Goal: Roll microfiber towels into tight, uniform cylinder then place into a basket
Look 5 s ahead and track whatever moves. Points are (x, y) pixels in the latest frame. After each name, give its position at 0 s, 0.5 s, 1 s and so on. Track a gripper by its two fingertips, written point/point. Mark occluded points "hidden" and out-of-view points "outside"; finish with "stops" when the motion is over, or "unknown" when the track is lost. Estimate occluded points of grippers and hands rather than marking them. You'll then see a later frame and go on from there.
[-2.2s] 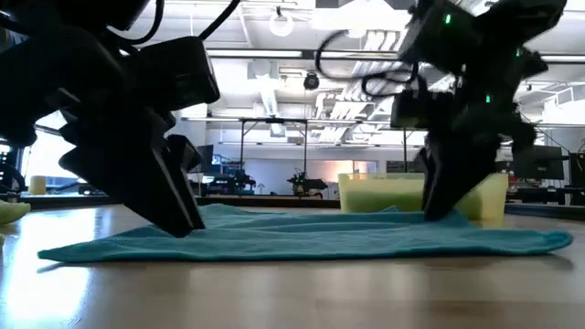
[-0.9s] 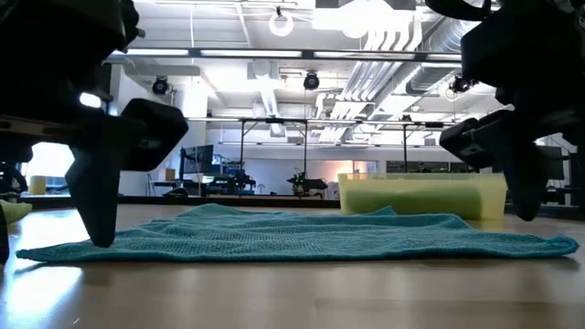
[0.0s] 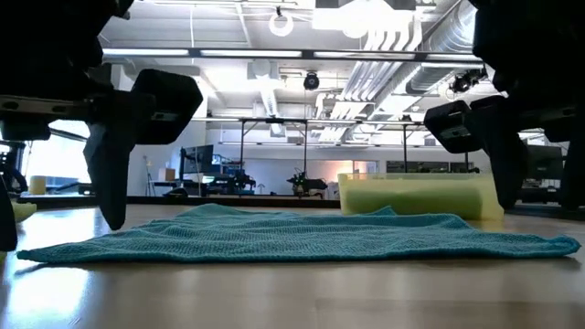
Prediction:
teal microfiber towel: (298, 235) (300, 235) (300, 235) (299, 234) (295, 233) (280, 229) (278, 228) (278, 228) (282, 228) (279, 229) (277, 230)
robot's left gripper: (125, 223)/(32, 243) (149, 228)/(85, 249) (112, 237)/(50, 251) (116, 237)/(59, 250) (110, 246)/(62, 258) (110, 249)/(67, 261) (115, 248)/(75, 259) (117, 247)/(77, 259) (126, 225)/(87, 235) (132, 181)/(81, 191) (110, 238)/(52, 256)
robot's right gripper: (568, 207)/(512, 206) (560, 208)/(507, 207) (583, 202)/(524, 205) (499, 188)/(458, 187) (455, 211)/(424, 206) (389, 224)/(375, 216) (481, 188)/(446, 189) (524, 245)/(479, 239) (498, 241)/(495, 241) stops

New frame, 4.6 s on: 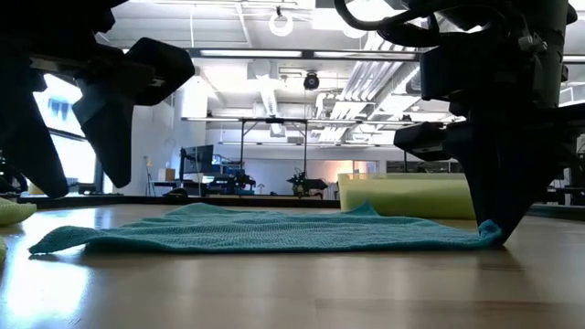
teal microfiber towel: (278, 229) (277, 231) (280, 221) (284, 207) (282, 211) (282, 211) (284, 208) (284, 208) (285, 212) (285, 215) (282, 217)
robot's left gripper: (133, 182)/(82, 192) (106, 241)/(56, 256) (90, 199)/(86, 199) (168, 116)/(168, 116) (200, 161)/(200, 161) (207, 159)/(207, 159) (210, 152)/(210, 152) (211, 156)/(211, 156) (211, 157)/(211, 157) (199, 157)/(203, 165) (190, 214)/(190, 223)
robot's right gripper: (497, 241)/(496, 241) (495, 241)/(495, 241) (505, 221)/(505, 221) (405, 160)/(405, 160) (381, 175)/(381, 175) (383, 189)/(383, 189) (380, 181)/(380, 181) (378, 182)/(379, 181) (374, 177)/(376, 177) (384, 193)/(386, 193) (391, 211)/(396, 208)

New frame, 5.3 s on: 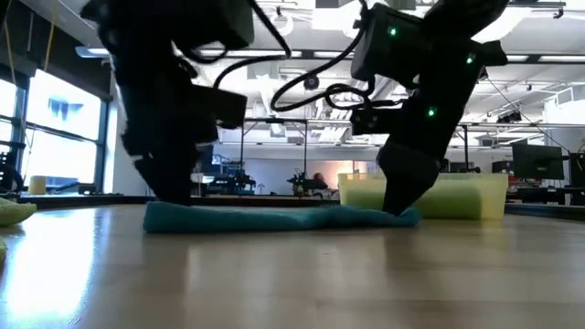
teal microfiber towel: (279, 218) (267, 223) (265, 223) (257, 228) (254, 235) (248, 235) (249, 234) (283, 235) (303, 237) stops
robot's left gripper: (176, 228)/(179, 233) (204, 190)/(203, 192) (196, 196)/(190, 201) (186, 232)/(183, 235) (201, 230)/(198, 230) (192, 213)/(187, 213) (179, 211)/(172, 210) (217, 181)/(207, 172) (198, 195)/(159, 202) (213, 234)/(156, 256) (193, 249)/(136, 261)
robot's right gripper: (388, 222)/(392, 216) (366, 187)/(369, 181) (383, 217)/(393, 215) (375, 216)/(382, 207) (361, 181)/(367, 174) (369, 195)/(377, 195) (359, 233)/(367, 229) (387, 201)/(384, 194) (464, 217)/(423, 202) (470, 223)/(411, 204) (464, 267)/(406, 245)

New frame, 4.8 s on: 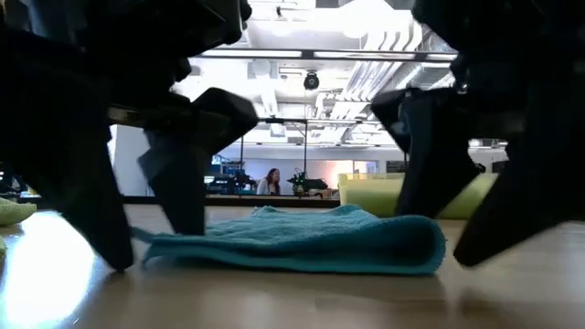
teal microfiber towel: (300, 239) (298, 239) (299, 239) (284, 218) (287, 220) (290, 222) (292, 224) (286, 224) (279, 225) (280, 226) (286, 230)
robot's left gripper: (199, 244)/(136, 261) (195, 254)/(154, 263) (180, 264)/(170, 267) (161, 199)/(159, 198) (197, 193)/(196, 192) (201, 217)/(201, 217) (213, 213)/(213, 213) (207, 216)/(206, 215) (200, 171)/(189, 160) (232, 175)/(218, 170) (203, 208)/(189, 211)
robot's right gripper: (459, 255)/(402, 234) (464, 267)/(411, 249) (431, 259)/(426, 258) (445, 240)/(445, 240) (417, 211)/(417, 211) (411, 217)/(409, 219) (401, 161)/(385, 174) (396, 226)/(382, 227) (400, 233)/(386, 232) stops

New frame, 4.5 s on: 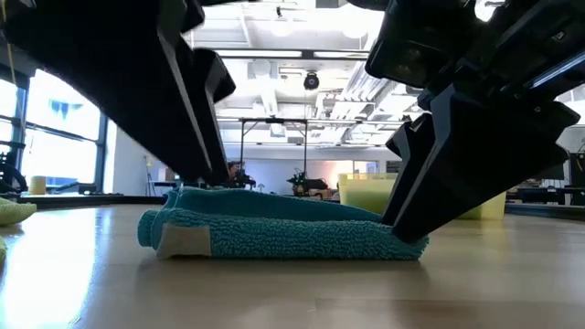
teal microfiber towel: (280, 226) (286, 230) (293, 234) (293, 237) (284, 237) (275, 237) (263, 233) (248, 224) (237, 217) (243, 220) (249, 223)
robot's left gripper: (232, 175)/(218, 170) (203, 208)/(189, 211) (198, 235)/(175, 252) (176, 256)/(161, 268) (170, 262)/(158, 271) (164, 269)/(150, 276) (170, 247)/(160, 249) (162, 202)/(162, 201) (172, 194)/(172, 194) (175, 196)/(175, 195) (170, 216)/(171, 216)
robot's right gripper: (399, 233)/(386, 232) (400, 234)/(387, 232) (407, 236)/(391, 235) (463, 210)/(423, 212) (424, 234)/(388, 223) (422, 255)/(380, 237) (397, 250)/(395, 248) (405, 251)/(405, 251) (341, 217)/(341, 217) (371, 207)/(371, 207) (333, 217)/(333, 217)

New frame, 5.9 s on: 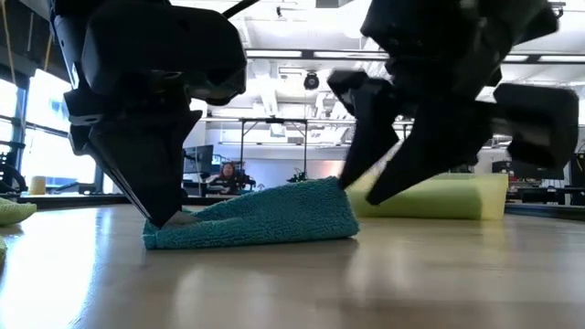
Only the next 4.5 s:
robot's left gripper: (175, 231)/(176, 231) (178, 231)/(178, 231) (193, 211)/(198, 210) (193, 150)/(186, 147) (225, 183)/(213, 190) (208, 215)/(202, 230) (195, 238)/(195, 239) (186, 200)/(186, 200) (187, 248)/(187, 248) (188, 253)/(188, 254)
robot's right gripper: (366, 199)/(342, 186) (344, 244)/(314, 217) (357, 267)/(345, 258) (350, 263)/(348, 261) (349, 262)/(347, 261) (348, 262)/(346, 260) (365, 243)/(364, 244) (366, 217)/(366, 218) (364, 223)/(358, 229) (391, 161)/(364, 158)

